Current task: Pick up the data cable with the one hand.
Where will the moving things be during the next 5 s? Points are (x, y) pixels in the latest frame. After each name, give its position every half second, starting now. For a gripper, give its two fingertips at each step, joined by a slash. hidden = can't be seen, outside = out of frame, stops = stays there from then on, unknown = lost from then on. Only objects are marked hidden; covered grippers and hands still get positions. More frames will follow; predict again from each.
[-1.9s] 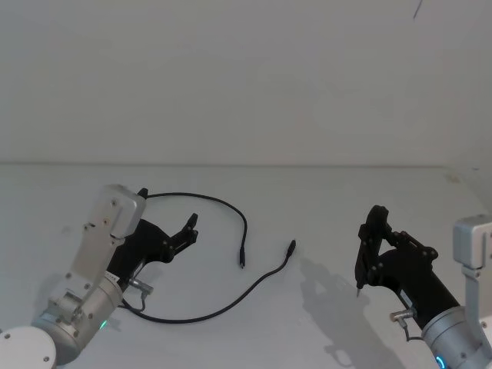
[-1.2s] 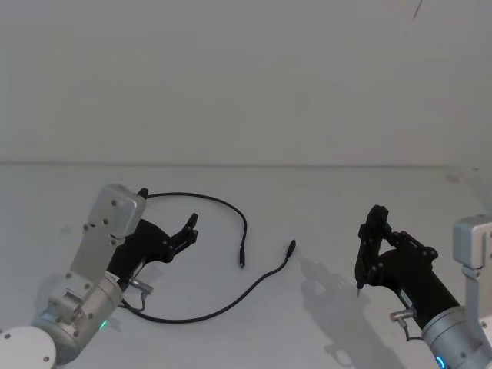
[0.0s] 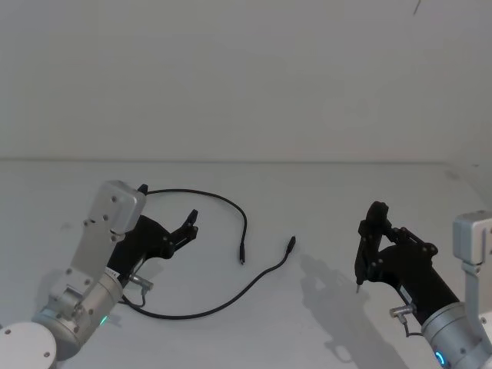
left gripper: (145, 185)/(195, 211) (146, 187)/(196, 212) (150, 189)/(200, 216) (174, 196)/(218, 226) (189, 201)/(229, 233) (200, 216)/(239, 246) (215, 232)/(254, 261) (231, 249)/(271, 277) (238, 253)/(271, 276) (245, 257)/(271, 276) (249, 259)/(268, 273)

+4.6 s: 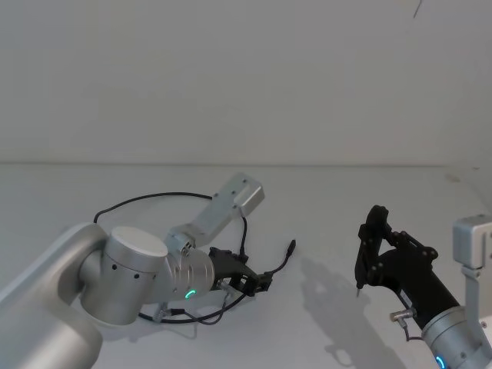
black test pen: (369, 247) (369, 245) (368, 242) (373, 220) (382, 183) (383, 172) (363, 168) (347, 167) (340, 168) (337, 170) (335, 172)
left gripper: (247, 258)/(271, 276) (250, 259)/(267, 272) (253, 260)/(262, 268) (253, 255)/(258, 261) (250, 247)/(254, 253) (243, 249)/(247, 256) (239, 250)/(243, 257) stops
right gripper: (363, 228)/(380, 222) (363, 225)/(379, 220) (362, 223)/(379, 218) (368, 200)/(385, 195) (377, 163)/(395, 159) (379, 152)/(397, 148) (360, 147)/(378, 145) (344, 145)/(361, 143) (337, 146)/(355, 143) (334, 148)/(352, 145) (332, 150)/(349, 147)

